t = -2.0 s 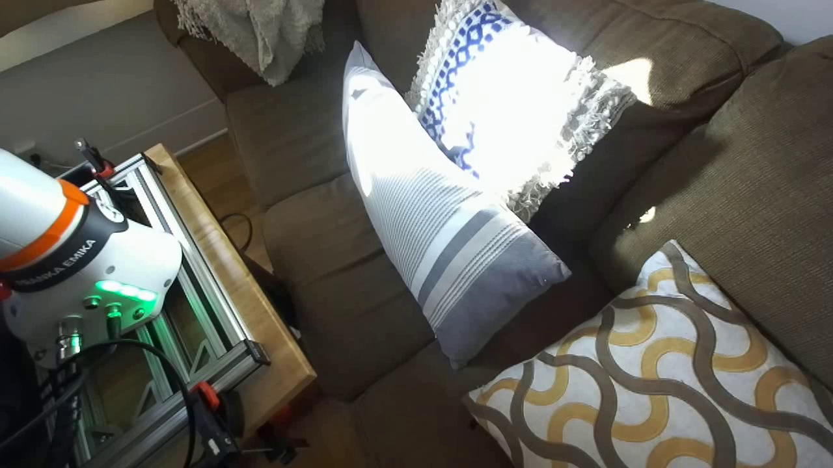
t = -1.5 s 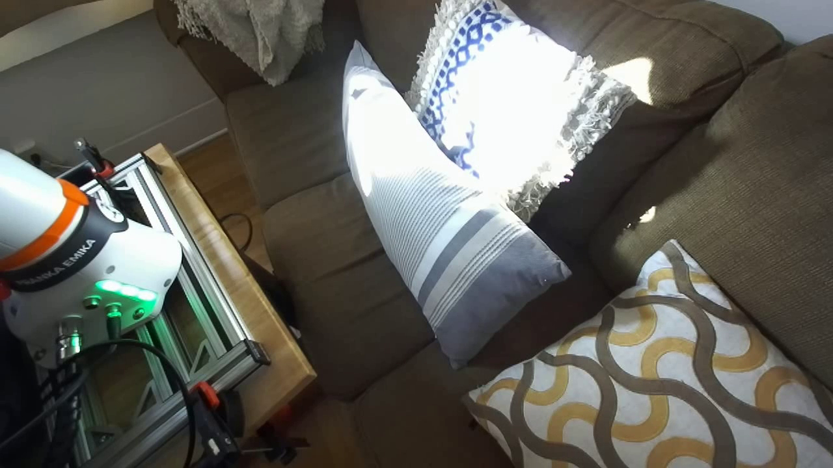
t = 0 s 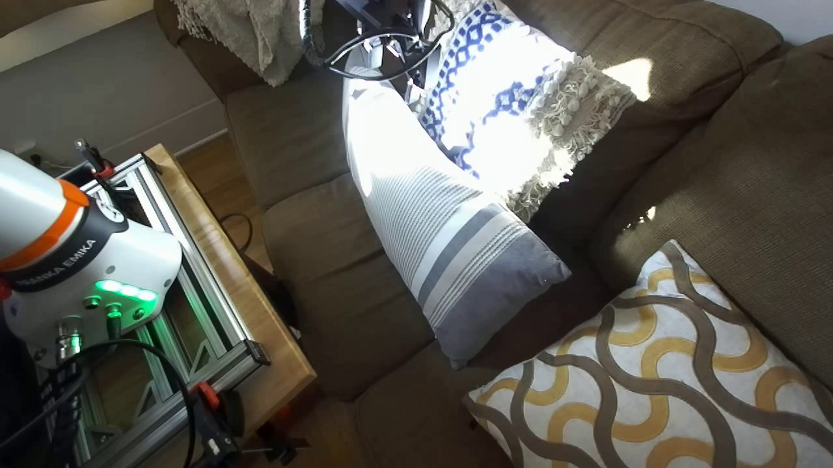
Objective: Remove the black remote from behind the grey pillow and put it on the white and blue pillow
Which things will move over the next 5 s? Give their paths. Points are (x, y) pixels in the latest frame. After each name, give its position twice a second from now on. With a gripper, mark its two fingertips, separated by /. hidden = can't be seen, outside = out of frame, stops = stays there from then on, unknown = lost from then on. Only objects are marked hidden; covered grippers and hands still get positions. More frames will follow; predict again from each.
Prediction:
gripper: (412, 101)/(377, 70) (442, 139)/(412, 107) (459, 149)/(434, 117) (461, 160)/(442, 134) (457, 157)/(451, 149) (468, 161)/(455, 142) (482, 159)/(462, 125) (483, 165)/(460, 133) (474, 178)/(450, 146) (469, 175)/(450, 147) (467, 166)/(454, 145)

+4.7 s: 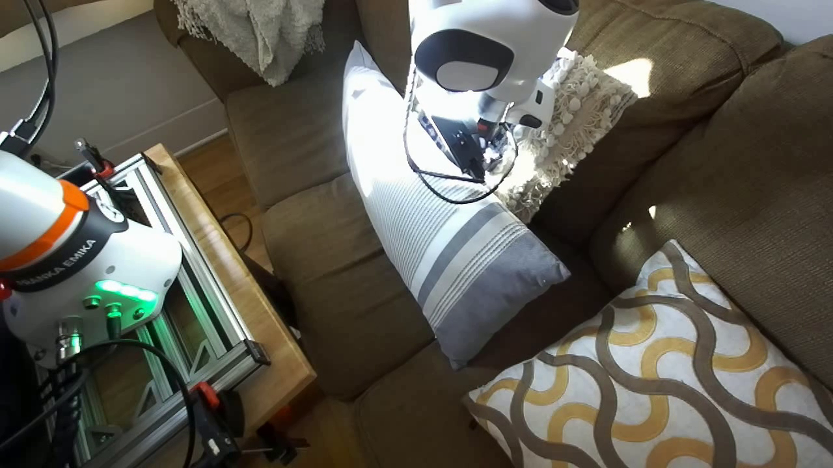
black remote: hidden hidden hidden (468, 62) (495, 15) (527, 6) (548, 14) (548, 17) (564, 18) (555, 21) (539, 37)
gripper: (467, 169)/(454, 148) (467, 164)/(454, 143) (474, 131)/(461, 110) (486, 67)/(468, 45) outside outside outside outside outside outside (510, 38)/(490, 28)

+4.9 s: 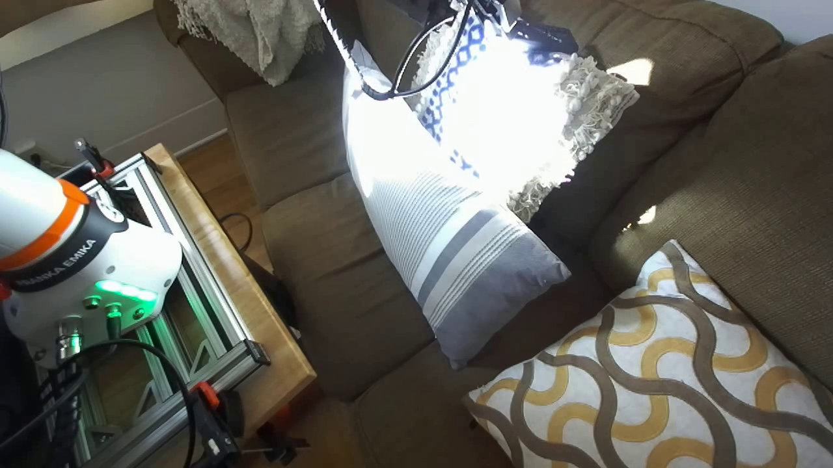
black remote: (539, 36) (537, 42) (528, 46) (516, 53) (504, 62) (499, 84) (498, 88) (511, 69) (532, 35) (542, 30) (554, 32)
gripper: (512, 36)/(491, 26) (518, 39)/(499, 28) (534, 44)/(500, 23) (518, 59)/(481, 36) (499, 91)/(464, 67) (493, 116)/(462, 94) (491, 116)/(474, 104) (507, 97)/(488, 86) (557, 17)/(533, 3) (560, 24)/(537, 10) (583, 11)/outside

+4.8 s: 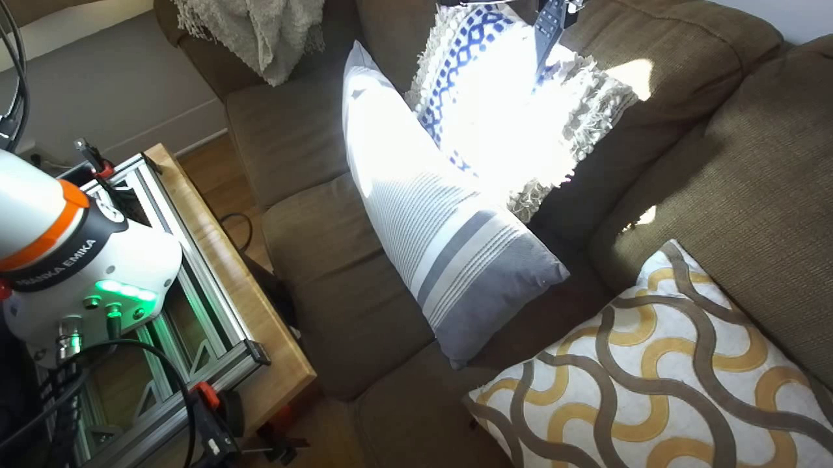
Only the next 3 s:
black remote: (548, 35) (562, 29) (570, 35) (575, 42) (581, 47) stops
gripper: (569, 26)/(546, 11) outside (609, 16)/(585, 2) (617, 31)/(594, 17) (623, 40)/(601, 26) (629, 33)/(606, 19) (644, 17)/outside

